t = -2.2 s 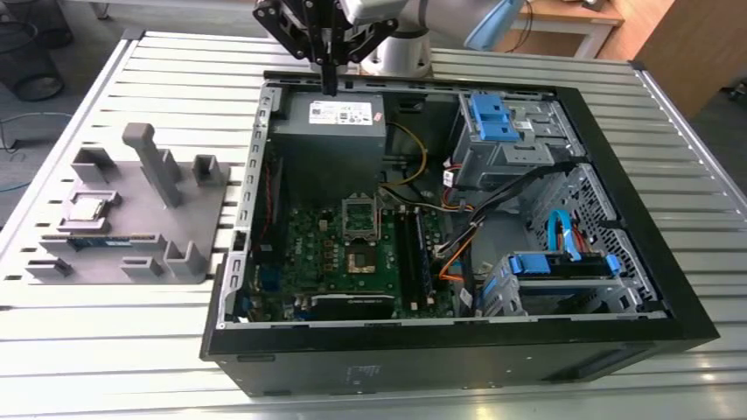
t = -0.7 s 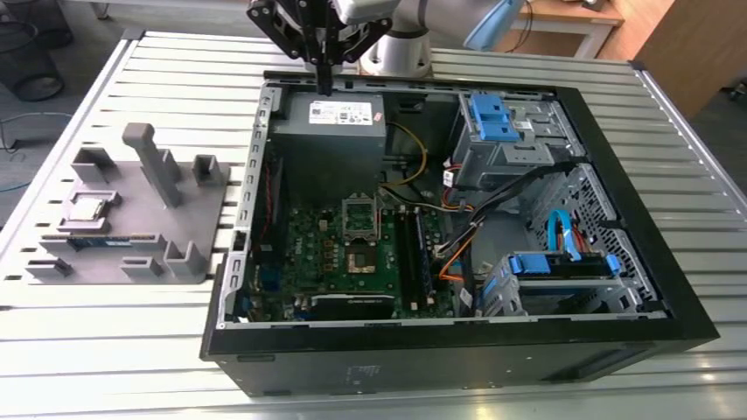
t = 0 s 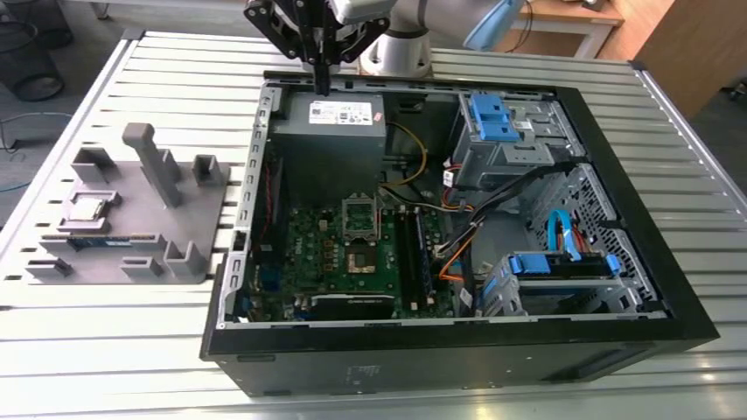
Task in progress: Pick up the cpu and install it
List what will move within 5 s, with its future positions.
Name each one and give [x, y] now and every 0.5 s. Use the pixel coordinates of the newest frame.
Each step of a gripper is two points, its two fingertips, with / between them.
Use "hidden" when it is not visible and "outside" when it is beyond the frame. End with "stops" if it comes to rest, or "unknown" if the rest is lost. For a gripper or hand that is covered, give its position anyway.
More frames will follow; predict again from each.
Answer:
gripper: [325, 96]/[324, 96] [323, 96]/[323, 96] [322, 96]/[321, 96] [320, 96]/[320, 96] [319, 96]/[318, 96] [317, 96]/[317, 96] [316, 96]/[315, 96] [314, 96]/[314, 96] stops

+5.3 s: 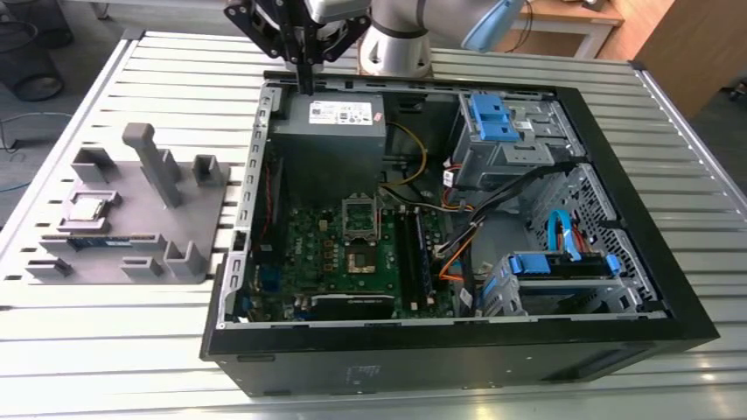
gripper: [309, 96]/[308, 96] [308, 96]/[307, 96] [306, 96]/[305, 96] [302, 96]/[301, 96] [297, 96]/[297, 96] [293, 96]/[292, 96] [287, 96]/[286, 95] [281, 95]/[281, 95] [275, 95]/[275, 95] [269, 95]/[268, 95] [262, 95]/[262, 95]

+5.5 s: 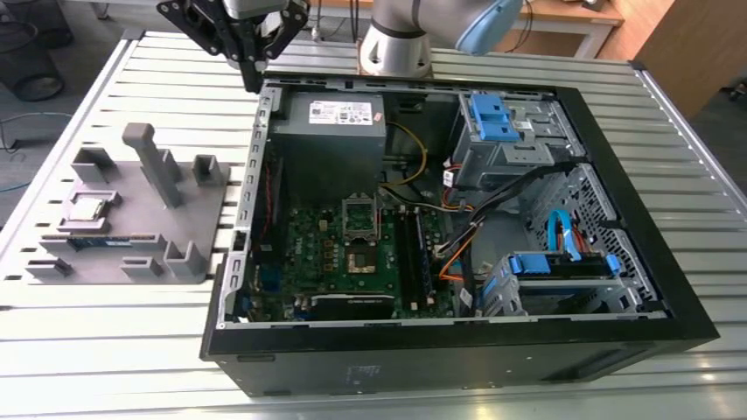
gripper: [256, 95]/[255, 95] [249, 95]/[248, 95] [242, 95]/[241, 95] [235, 95]/[234, 95] [227, 95]/[226, 95] [218, 95]/[218, 95] [210, 95]/[210, 95] [207, 95]/[207, 95] stops

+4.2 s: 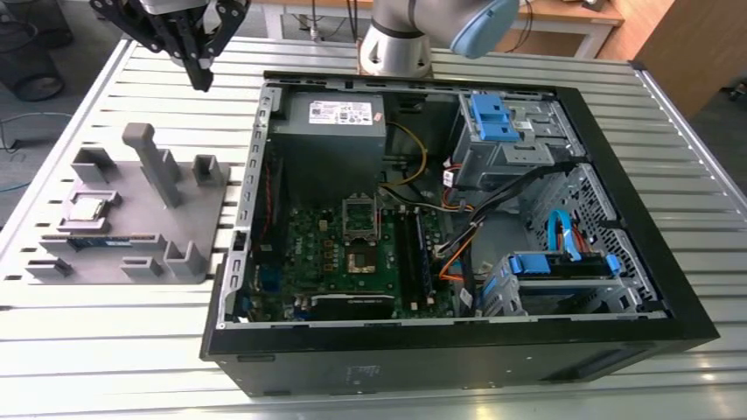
gripper: [206, 95]/[205, 95] [204, 95]/[203, 95] [201, 95]/[200, 95] [198, 95]/[197, 95] [194, 95]/[193, 95] [189, 95]/[189, 95] [185, 95]/[184, 95] [180, 94]/[180, 94] [174, 94]/[174, 94] [168, 94]/[168, 94] [162, 94]/[162, 94]

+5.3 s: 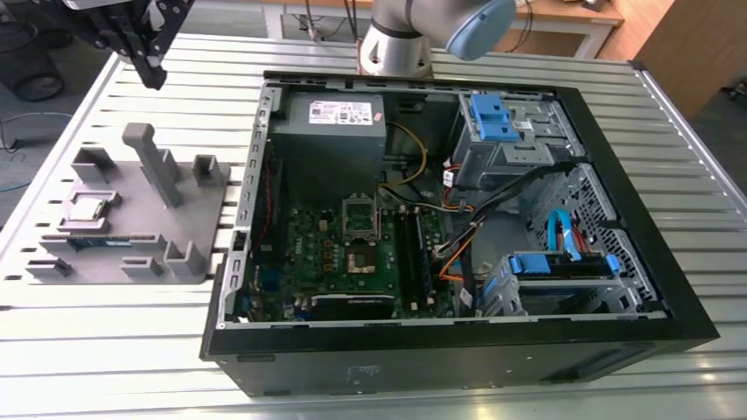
gripper: [159, 94]/[158, 94] [152, 94]/[151, 94] [145, 94]/[144, 94] [139, 94]/[138, 94] [134, 94]/[134, 94] [131, 94]/[131, 94] stops

